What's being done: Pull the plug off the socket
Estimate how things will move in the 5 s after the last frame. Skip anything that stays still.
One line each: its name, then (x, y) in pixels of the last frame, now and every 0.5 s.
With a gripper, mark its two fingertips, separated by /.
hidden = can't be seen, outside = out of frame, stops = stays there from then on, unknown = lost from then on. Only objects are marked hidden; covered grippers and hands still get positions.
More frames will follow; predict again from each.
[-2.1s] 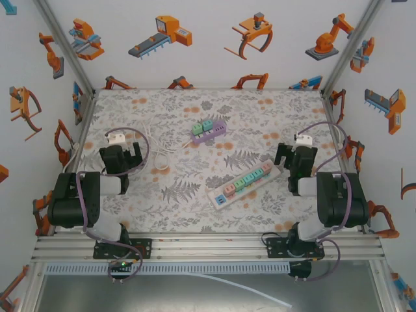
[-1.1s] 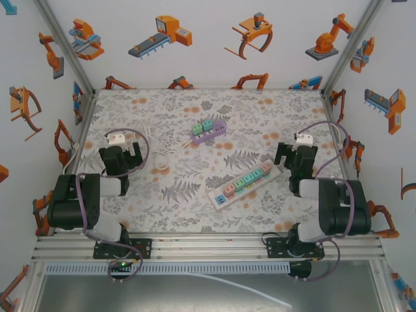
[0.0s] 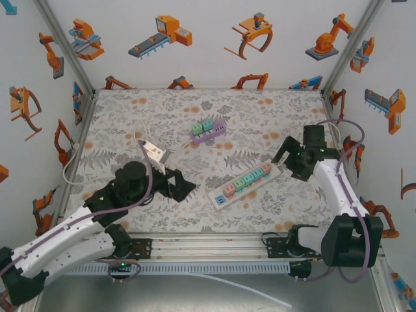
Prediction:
white power strip: (244, 185) (244, 184) (245, 184) (234, 185) (220, 184) stops
pink plug: (266, 168) (266, 167) (266, 167) (256, 171) (243, 176) stops
teal plug: (257, 174) (258, 174) (258, 174) (247, 176) (233, 179) stops
teal plug: (248, 179) (249, 179) (249, 179) (237, 180) (222, 181) stops
green plug: (239, 185) (239, 185) (240, 185) (227, 184) (211, 182) (206, 181) stops
pink plug: (229, 190) (230, 190) (230, 190) hidden (195, 182) stops
robot's left gripper: (177, 165)/(194, 176) (209, 196)/(222, 216) (220, 188)/(235, 207) (208, 182)/(225, 196) (174, 181)/(194, 190) (159, 178)/(183, 185) (137, 175)/(161, 174) (150, 179)/(171, 176) (162, 178)/(182, 174) (164, 176)/(183, 174) (168, 173)/(188, 172)
robot's right gripper: (281, 153)/(297, 166) (276, 152)/(289, 164) (277, 154)/(290, 166) (274, 159)/(283, 169) (257, 173)/(266, 184) (263, 155)/(274, 167) (242, 150)/(258, 137) (232, 179)/(233, 162) (230, 180)/(230, 171) stops

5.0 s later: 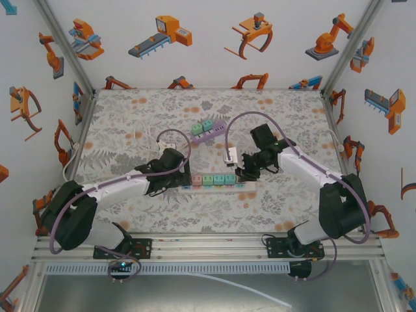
pink plug: (240, 177) (244, 171) (249, 166) (247, 192) (248, 203) (250, 205) stops
robot's left gripper: (168, 173)/(188, 172) (164, 175)/(184, 175) (173, 164)/(191, 170) (190, 173)/(202, 189) (194, 177)/(203, 193) (194, 177)/(204, 193) (189, 173)/(202, 188) (174, 165)/(193, 176) (156, 169)/(178, 171) (155, 172)/(177, 173) (161, 173)/(180, 174)
robot's right gripper: (232, 178)/(232, 171) (234, 168)/(235, 160) (250, 153)/(256, 151) (253, 179)/(257, 183) (254, 189)/(258, 193) (258, 191)/(264, 197) (265, 176)/(273, 181) (253, 161)/(264, 156) (236, 169)/(242, 154) (226, 176)/(228, 162) (221, 181)/(221, 172)

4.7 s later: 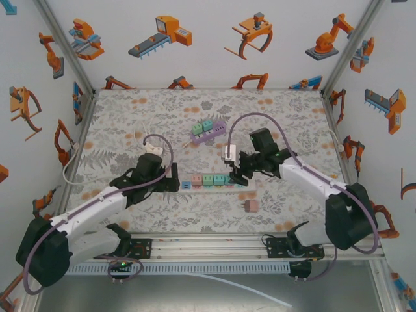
teal plug: (229, 179) (229, 179) (230, 179) (230, 178) (230, 176) (230, 169) (232, 180) (234, 191) (234, 197) (235, 203) (236, 203)
robot's left gripper: (157, 172)/(179, 173) (162, 173)/(181, 174) (165, 174)/(183, 174) (167, 174)/(184, 174) (168, 174)/(185, 174) (163, 176)/(181, 176) (166, 167)/(184, 171) (192, 175)/(205, 187) (200, 182)/(210, 198) (198, 183)/(209, 198) (197, 181)/(208, 196)
robot's right gripper: (223, 177)/(225, 164) (220, 181)/(220, 173) (220, 181)/(220, 174) (221, 180)/(221, 173) (221, 178)/(221, 171) (221, 163)/(224, 156) (235, 164)/(240, 163) (239, 179)/(243, 182) (239, 187)/(244, 190) (236, 188)/(244, 192) (239, 186)/(248, 190)

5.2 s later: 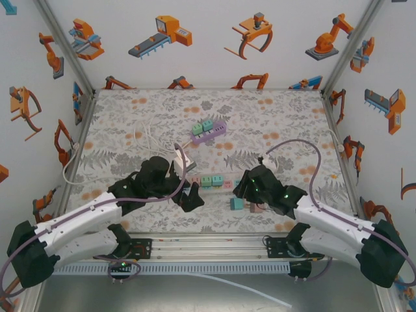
teal plug: (217, 180) (217, 180) (217, 180) (217, 180) (217, 180) (217, 180) (218, 178) (218, 176) (218, 167) (220, 181) (221, 196)
robot's left gripper: (194, 178)/(207, 194) (174, 169)/(192, 182) (160, 168)/(182, 175) (159, 173)/(181, 177) (163, 173)/(185, 178) (165, 175)/(187, 178) (165, 175)/(187, 178) (166, 174)/(188, 177) (163, 172)/(186, 176) (174, 168)/(192, 182) (189, 179)/(198, 202)
robot's right gripper: (240, 180)/(249, 184) (237, 160)/(248, 156) (215, 180)/(218, 167) (207, 182)/(207, 172) (207, 182)/(207, 174) (207, 182)/(207, 174) (208, 181)/(208, 173) (209, 177)/(209, 169) (210, 161)/(213, 154) (226, 153)/(232, 154) (226, 178)/(231, 182)

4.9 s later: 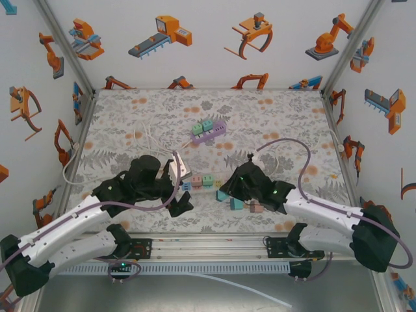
teal plug: (222, 196) (218, 199) (216, 202) stops
robot's left gripper: (188, 178)/(198, 201) (187, 177)/(196, 200) (184, 175)/(195, 198) (184, 174)/(195, 197) (172, 166)/(190, 183) (159, 162)/(182, 168) (160, 170)/(182, 168) (163, 171)/(183, 168) (165, 174)/(184, 172) stops
robot's right gripper: (227, 178)/(232, 181) (221, 183)/(226, 186) (218, 186)/(226, 189) (222, 185)/(231, 189) (232, 170)/(242, 171) (223, 170)/(235, 158) (206, 183)/(207, 165) (202, 186)/(202, 172) (199, 183)/(199, 174) stops

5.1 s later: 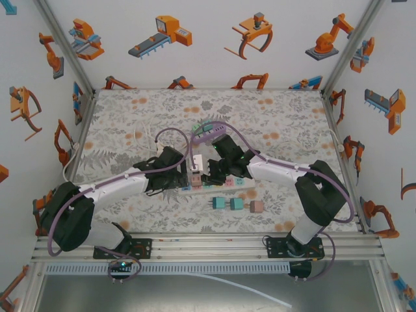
green plug: (207, 179) (208, 174) (210, 165) (216, 158) (219, 180) (206, 191) (201, 199) (199, 203) stops
robot's left gripper: (166, 175)/(184, 174) (166, 176)/(184, 174) (163, 176)/(181, 175) (153, 162)/(173, 162) (154, 162)/(173, 180) (164, 181)/(171, 209) (163, 183)/(170, 211) (163, 184)/(170, 212) (163, 182)/(170, 210) (162, 178)/(172, 204) (155, 161)/(176, 177)
robot's right gripper: (199, 181)/(198, 174) (198, 174)/(198, 167) (199, 164)/(201, 156) (223, 143)/(229, 142) (228, 167)/(232, 170) (210, 179)/(215, 181) (202, 189)/(208, 190) (203, 189)/(210, 191) (206, 185)/(214, 187) (216, 174)/(224, 176) (224, 171)/(237, 162)

